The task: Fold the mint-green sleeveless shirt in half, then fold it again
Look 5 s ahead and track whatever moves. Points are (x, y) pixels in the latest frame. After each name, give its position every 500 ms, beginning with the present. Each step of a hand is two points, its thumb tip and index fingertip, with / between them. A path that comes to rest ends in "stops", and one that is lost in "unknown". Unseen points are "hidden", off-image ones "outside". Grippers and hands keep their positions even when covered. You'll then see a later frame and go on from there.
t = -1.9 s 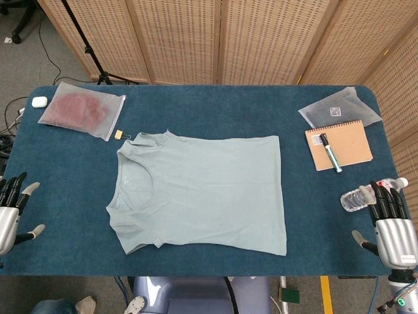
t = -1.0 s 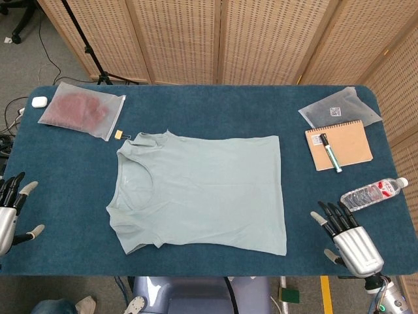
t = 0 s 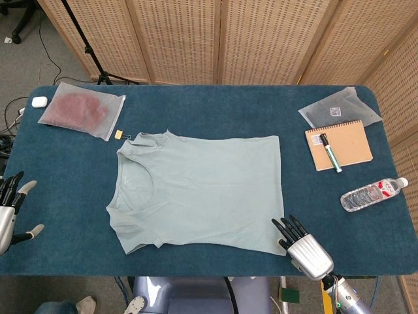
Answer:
left robot hand: (43, 225)/(35, 182) (43, 225)/(36, 181) (43, 225)/(36, 181) (43, 225)/(37, 181) (45, 226)/(39, 182) (53, 229)/(52, 187) (76, 238)/(92, 203) (101, 249)/(110, 231) (117, 252)/(122, 241) (124, 251)/(128, 239) (128, 244)/(131, 238)
right robot hand: (293, 262)/(280, 243) (292, 260)/(279, 241) (290, 259)/(277, 241) (287, 258)/(275, 241) (286, 257)/(274, 242) (285, 255)/(274, 241) (285, 253)/(276, 241) (286, 248)/(278, 239) (287, 245)/(281, 238) stops

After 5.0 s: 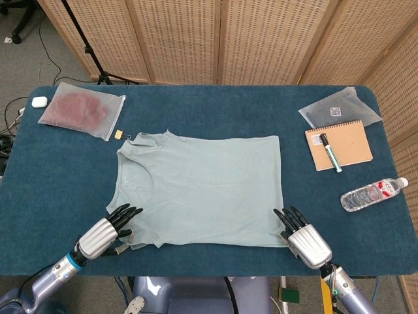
mint-green sleeveless shirt: (199, 192) (199, 192) (199, 192) (199, 193) (198, 200) (197, 212) (195, 225) (194, 233) (194, 232) (194, 219) (194, 211)
left robot hand: (128, 244)/(131, 238) (127, 243)/(129, 238) (125, 244)/(127, 239) (121, 250)/(124, 245) (117, 260)/(119, 256) (112, 273)/(114, 270) (106, 288)/(108, 285) (101, 296)/(104, 293) (103, 282)/(106, 278) (109, 240)/(112, 236) (117, 207)/(120, 201)
right robot hand: (287, 244)/(281, 237) (287, 244)/(281, 237) (287, 246)/(281, 239) (285, 254)/(279, 248) (283, 267)/(277, 263) (282, 284)/(276, 280) (282, 301)/(276, 296) (283, 311)/(278, 305) (285, 295)/(280, 289) (286, 250)/(281, 244) (281, 217)/(277, 210)

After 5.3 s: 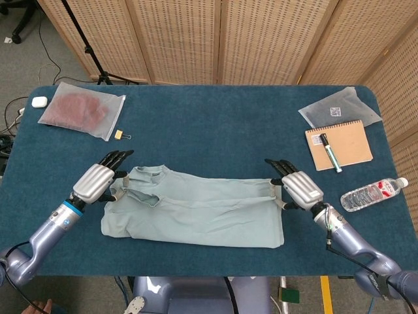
left robot hand: (123, 192)/(126, 185) (121, 182)/(123, 177) (124, 181)/(126, 175) (125, 178)/(128, 169) (120, 172)/(126, 154) (114, 173)/(122, 148) (104, 186)/(119, 159) (101, 191)/(123, 166) (110, 190)/(130, 171) (114, 190)/(130, 176) (116, 189)/(127, 180)
right robot hand: (276, 201)/(273, 194) (280, 189)/(276, 180) (286, 194)/(277, 169) (295, 201)/(285, 160) (303, 212)/(294, 168) (307, 218)/(299, 173) (310, 219)/(305, 173) (314, 216)/(311, 170) stops

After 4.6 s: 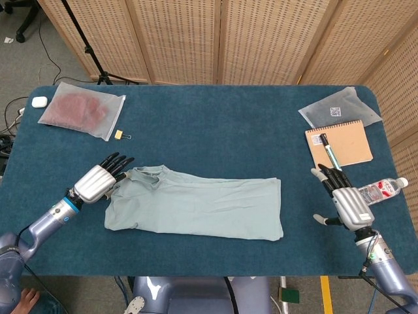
mint-green sleeveless shirt: (193, 204) (194, 204) (194, 204) (193, 204) (187, 201) (162, 196) (133, 192) (110, 189) (120, 187) (136, 188) (145, 188)
left robot hand: (114, 190)/(129, 177) (116, 189)/(126, 181) (118, 188)/(124, 184) (114, 188)/(120, 184) (101, 185)/(106, 182) (76, 176)/(82, 171) (50, 172)/(54, 167) (32, 168)/(36, 162) (63, 163)/(68, 156) (108, 166)/(114, 161) (140, 175)/(146, 170)
right robot hand: (313, 215)/(312, 169) (313, 216)/(311, 170) (313, 216)/(311, 170) (313, 216)/(310, 170) (312, 217)/(310, 171) (312, 217)/(308, 171) (311, 218)/(308, 172) (311, 218)/(307, 172) (312, 217)/(309, 171) (318, 213)/(317, 167) (321, 210)/(321, 164)

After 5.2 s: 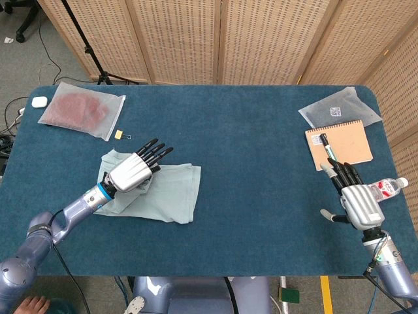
left robot hand: (148, 178)/(154, 174) (158, 179)/(166, 174) (165, 178)/(187, 156) (167, 173)/(184, 141) (117, 179)/(134, 145) (127, 186)/(145, 154) (149, 190)/(171, 159) (158, 195)/(183, 169) (161, 201)/(188, 175) (155, 192)/(176, 162) (162, 188)/(176, 154)

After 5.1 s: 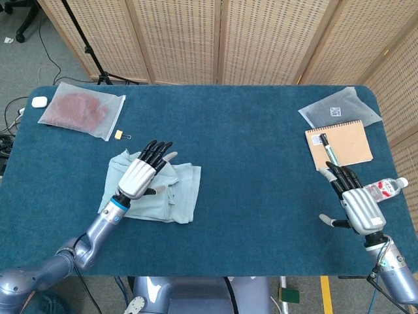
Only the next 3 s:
left robot hand: (165, 188)/(176, 153) (153, 189)/(152, 149) (152, 188)/(144, 147) (152, 188)/(143, 149) (150, 185)/(140, 145) (136, 180)/(123, 135) (121, 178)/(108, 130)

